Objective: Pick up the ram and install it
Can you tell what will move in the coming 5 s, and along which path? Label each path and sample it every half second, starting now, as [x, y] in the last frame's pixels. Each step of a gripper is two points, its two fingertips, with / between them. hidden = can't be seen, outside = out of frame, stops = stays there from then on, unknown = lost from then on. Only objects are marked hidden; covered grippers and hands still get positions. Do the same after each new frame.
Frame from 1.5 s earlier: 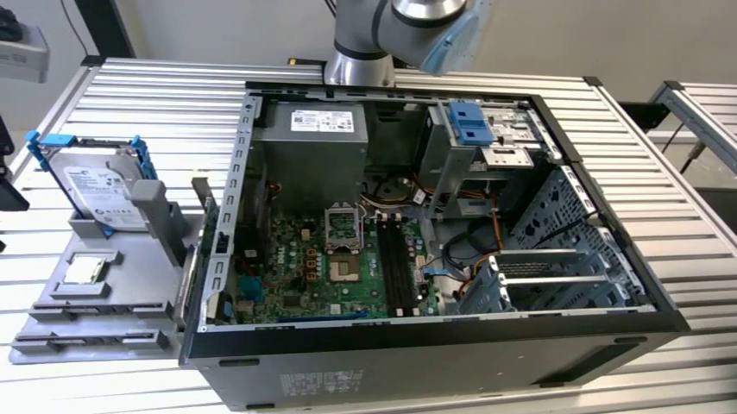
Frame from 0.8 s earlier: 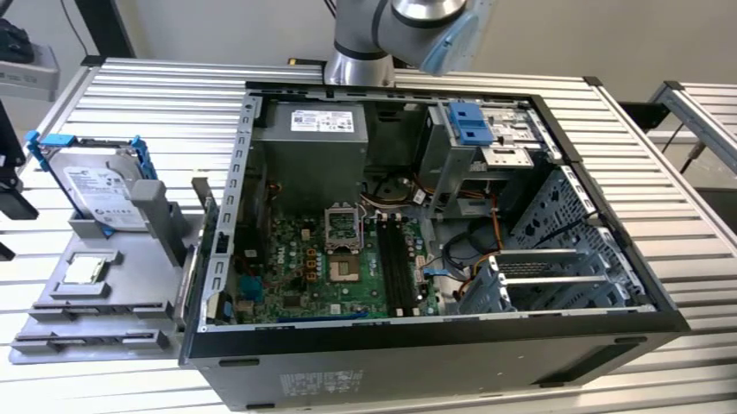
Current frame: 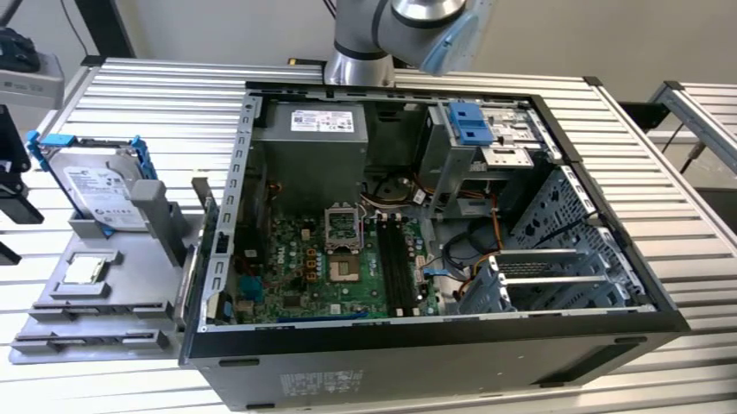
black two-finger gripper: [38, 220]/[15, 261] [40, 231]/[17, 272] [41, 242]/[20, 283] [43, 251]/[23, 293] [47, 255]/[26, 297] [50, 258]/[30, 300] [53, 261]/[35, 304] [58, 266]/[40, 307] [62, 273]/[46, 314] [66, 278]/[50, 319] [69, 285]/[53, 325]

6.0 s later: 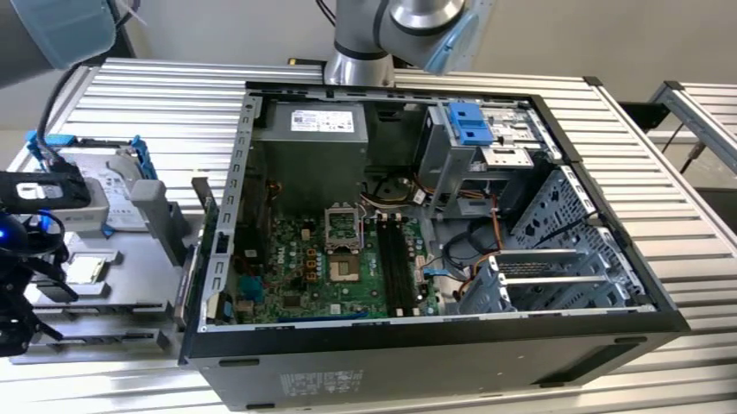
black two-finger gripper: [74, 299]/[59, 338] [75, 306]/[60, 346] [78, 313]/[63, 352] [81, 319]/[66, 358] [82, 320]/[67, 358] [84, 321]/[69, 359] [85, 322]/[71, 360] [87, 323]/[73, 361] [87, 325]/[75, 359] [86, 329]/[77, 354] [85, 332]/[79, 350]

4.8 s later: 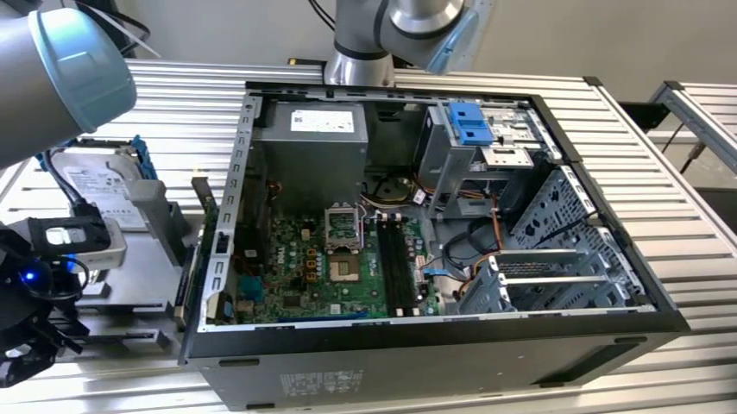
RAM stick: [87, 340] [87, 340] [87, 340] [87, 339] [87, 339] [87, 339] [85, 338] [83, 336] [80, 333] [77, 329] [74, 325]
black two-finger gripper: [85, 332]/[78, 351] [85, 332]/[79, 349] [85, 332]/[80, 347] [84, 336]/[81, 343] [84, 337]/[82, 342] [84, 337]/[82, 342] [82, 335]/[80, 340] [80, 334]/[78, 338] [76, 330]/[73, 335] [71, 327]/[69, 331] [66, 323]/[64, 327]

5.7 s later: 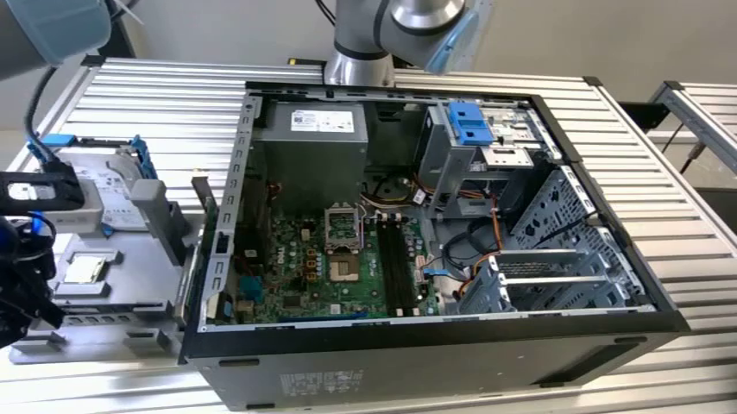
RAM stick: [69, 320] [60, 310] [51, 301] [38, 289] [24, 276] [14, 263] [9, 251] [6, 242] [8, 241] stops
black two-finger gripper: [60, 317]/[58, 322] [48, 308]/[46, 313] [37, 299]/[35, 304] [21, 287]/[19, 292] [3, 274]/[1, 278] outside outside outside outside outside outside

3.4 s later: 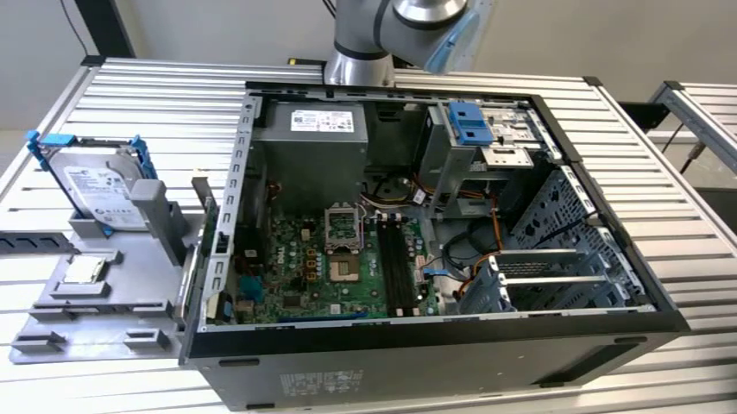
RAM stick: [6, 243] [8, 241] [10, 240] [12, 238] [14, 237] [44, 236] [74, 235] [104, 234] [132, 234] [161, 233] [190, 232]
black two-finger gripper: outside outside outside outside outside outside outside [85, 232]/[82, 237] [116, 231]/[114, 236] [146, 231]/[143, 235] [175, 230]/[173, 234]

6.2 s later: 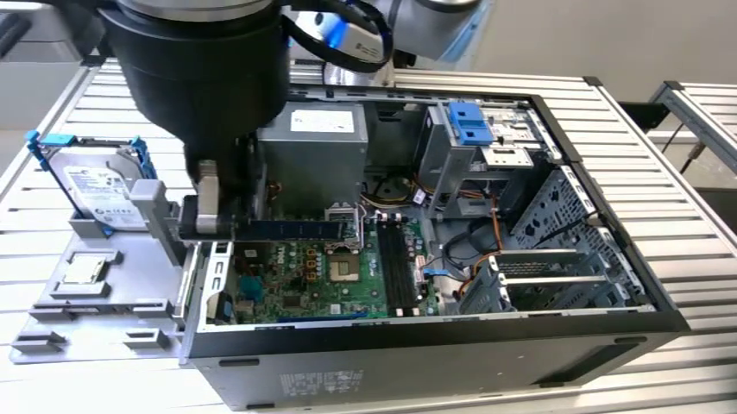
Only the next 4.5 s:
RAM stick: [260, 230] [292, 229] [324, 227] [351, 227] [378, 227] [404, 226] [423, 226] [436, 226] [447, 227] [454, 228]
black two-finger gripper: [243, 228]/[241, 232] [281, 226]/[280, 231] [319, 225]/[319, 230] [350, 224]/[350, 229] [376, 224]/[376, 229] [399, 224]/[400, 229] [419, 223]/[420, 228] [432, 224]/[433, 228] [443, 225]/[444, 229] [450, 225]/[451, 230]

